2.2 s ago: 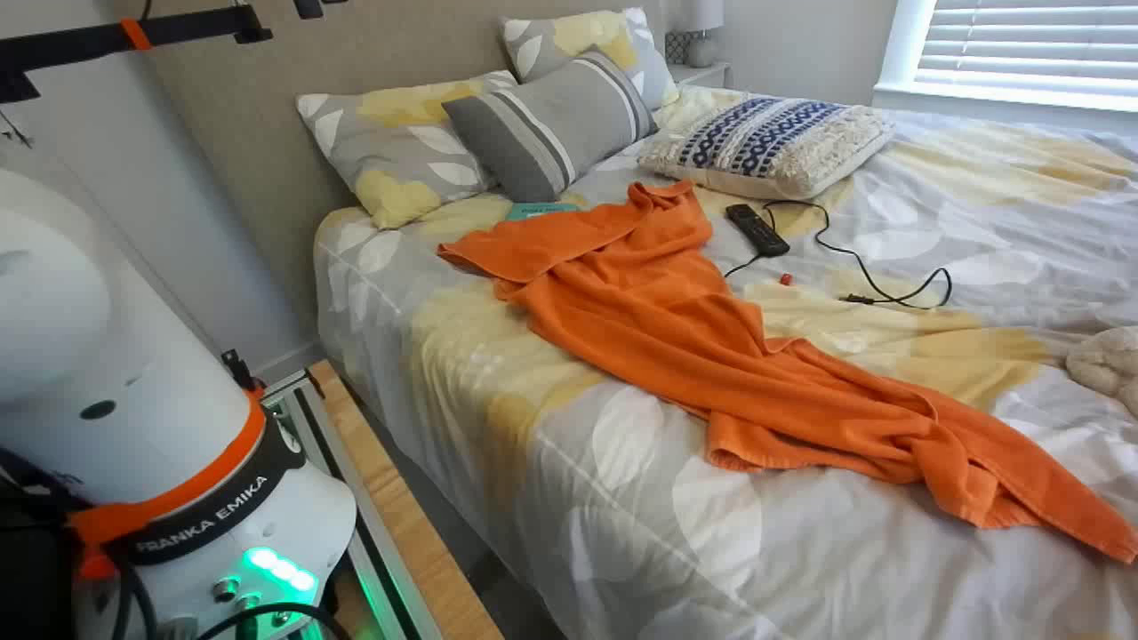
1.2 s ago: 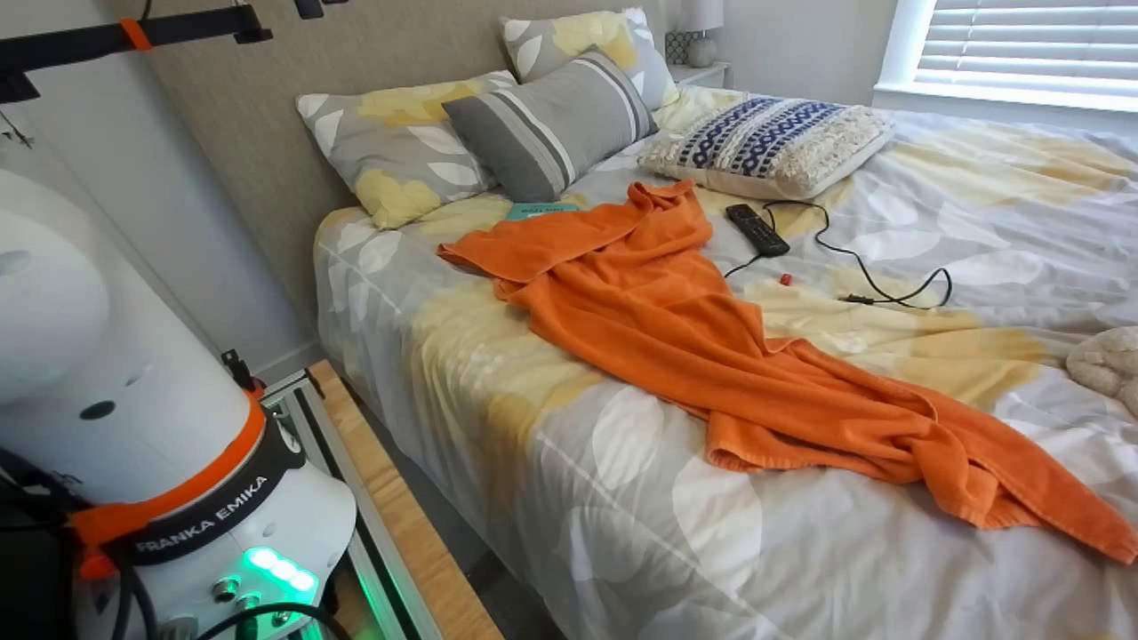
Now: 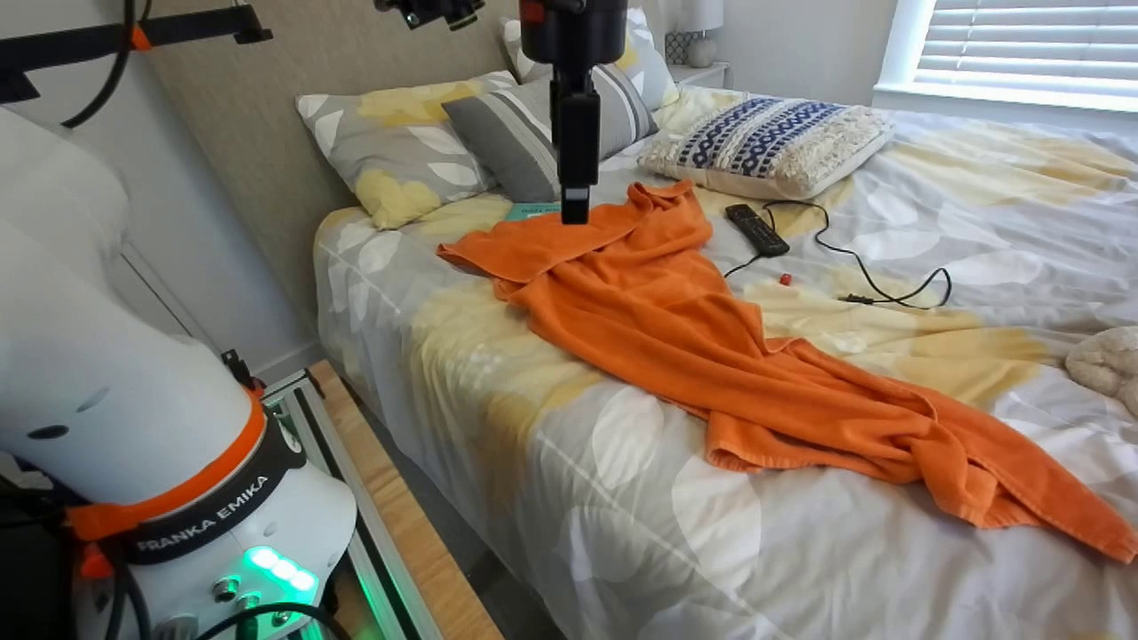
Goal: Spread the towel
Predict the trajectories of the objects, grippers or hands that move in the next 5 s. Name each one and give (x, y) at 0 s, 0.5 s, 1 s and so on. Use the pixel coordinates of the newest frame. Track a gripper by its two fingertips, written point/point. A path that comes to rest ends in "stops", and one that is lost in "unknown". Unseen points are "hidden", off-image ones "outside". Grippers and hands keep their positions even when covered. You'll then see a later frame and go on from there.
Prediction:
gripper: (577, 222)/(569, 179) (579, 221)/(571, 179) (644, 217)/(638, 177) (756, 284)/(739, 235) (804, 320)/(786, 268) (807, 316)/(790, 264) (827, 361)/(813, 314) (865, 405)/(855, 361) (887, 398)/(883, 375) (885, 381)/(884, 370) (879, 388)/(878, 377)

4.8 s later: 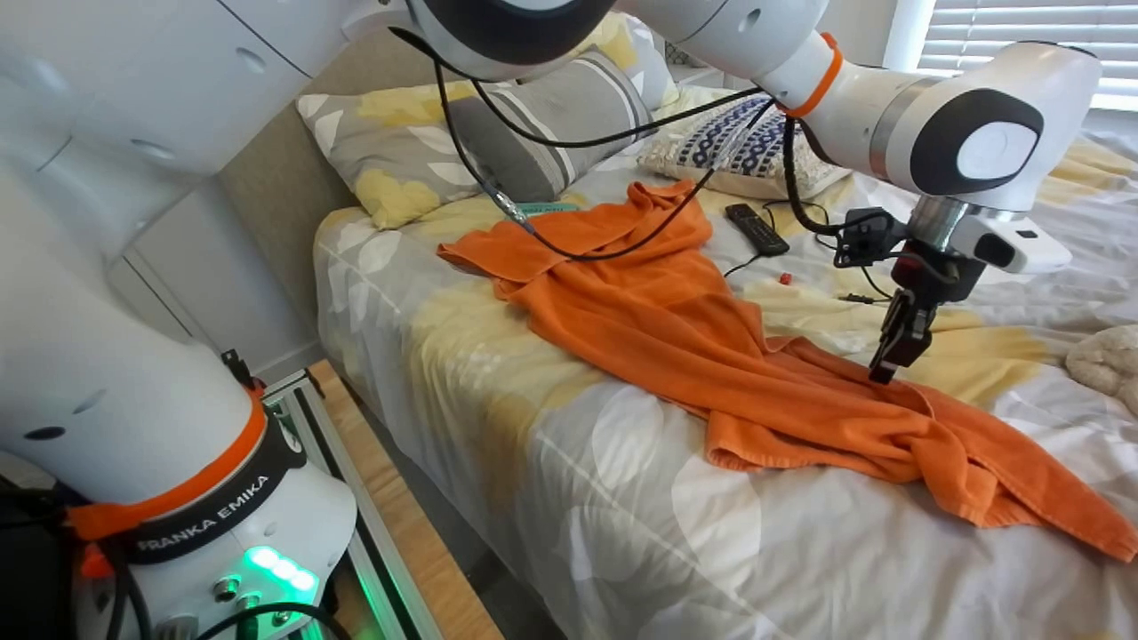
orange towel: (747, 361) (747, 361) (773, 360) (801, 345) (817, 332) (827, 324) (839, 307) (837, 288) (841, 271) (847, 276) (845, 300)
gripper: (881, 384)/(880, 375) (880, 389)/(879, 383) (924, 366)/(924, 365) (983, 274)/(982, 273) (1016, 218)/(1014, 217) (1033, 198)/(1032, 198) (1071, 147)/(1069, 147) (1105, 61)/(1102, 61) outside outside outside/(1134, 84)

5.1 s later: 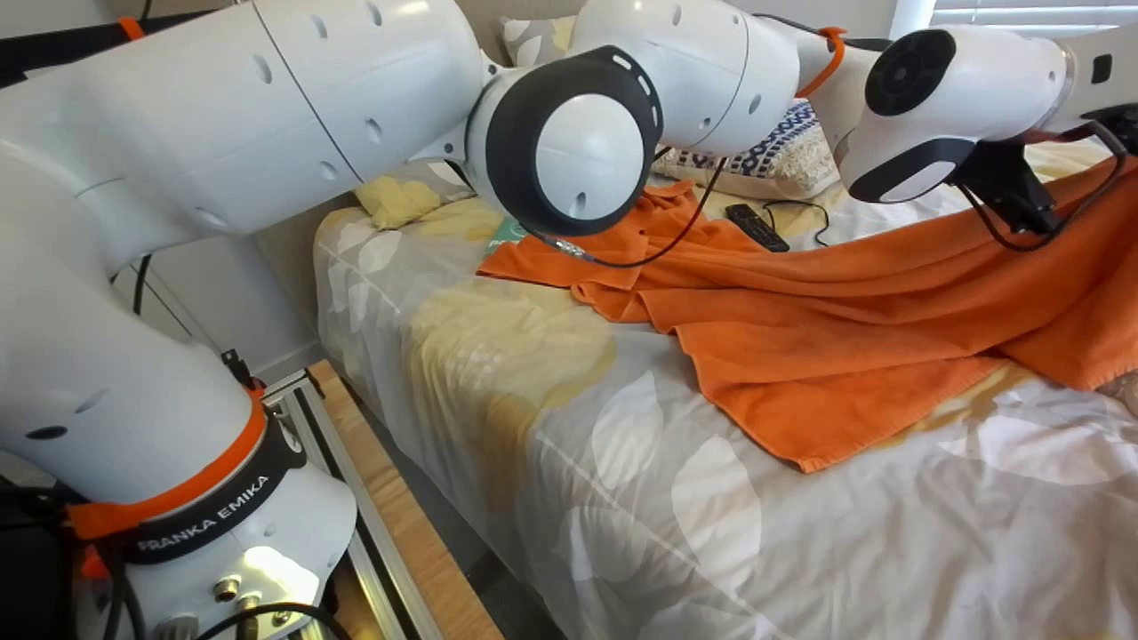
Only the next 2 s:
orange towel: (843, 308) (830, 315) (800, 322) stops
gripper: outside/(1116, 95) outside/(1087, 150) (1103, 208)/(1043, 183) (1052, 200)/(1000, 181) (1009, 153)/(956, 131)

